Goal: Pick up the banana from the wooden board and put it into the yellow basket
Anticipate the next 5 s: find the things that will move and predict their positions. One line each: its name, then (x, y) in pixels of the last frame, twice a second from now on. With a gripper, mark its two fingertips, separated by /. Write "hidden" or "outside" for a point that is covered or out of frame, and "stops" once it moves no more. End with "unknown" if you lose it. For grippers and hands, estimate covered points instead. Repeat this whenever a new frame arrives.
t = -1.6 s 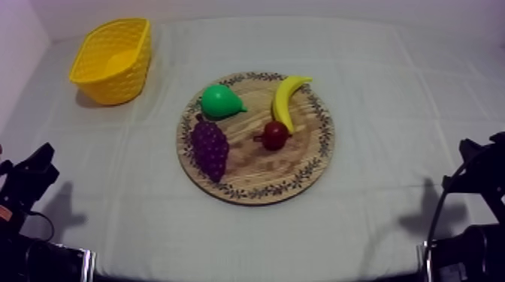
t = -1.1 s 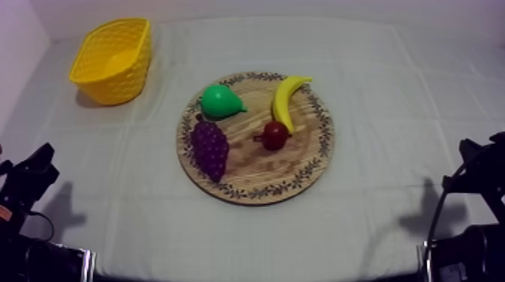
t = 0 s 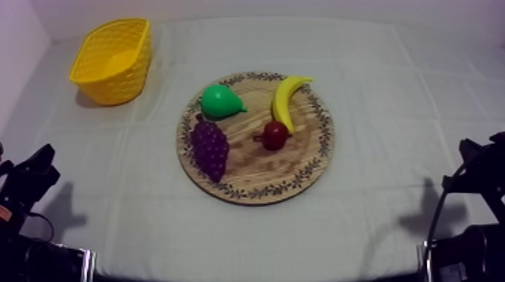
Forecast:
yellow banana: (284, 101) (284, 101) (284, 101) (284, 101) (284, 101) (284, 101) (284, 101) (284, 101) (284, 101) (284, 101) (278, 91)
robot's left gripper: (52, 150)/(52, 150) (36, 114)/(36, 113) outside outside (233, 28)/(233, 28) (250, 67)/(250, 67) (240, 72)/(279, 77) (248, 77)/(289, 84) (258, 86)/(298, 93) (261, 91)/(298, 96) (273, 93)/(292, 95)

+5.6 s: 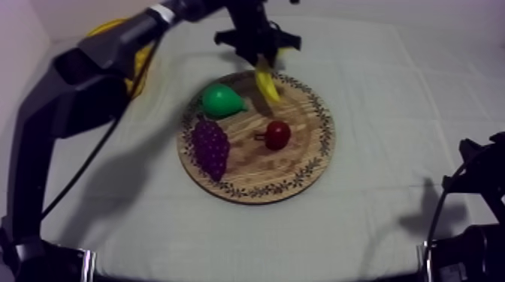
yellow banana: (267, 71) (147, 3) (87, 33) (100, 45) (113, 52) (117, 66) stops
robot's left gripper: (251, 62)/(269, 64) outside (73, 31)/(88, 27) (93, 49)/(107, 46) (106, 57)/(121, 53) (109, 53)/(118, 51) (106, 44)/(106, 44) (80, 77)/(80, 77) (59, 141)/(59, 141) (57, 156)/(58, 156) (57, 147)/(57, 147)

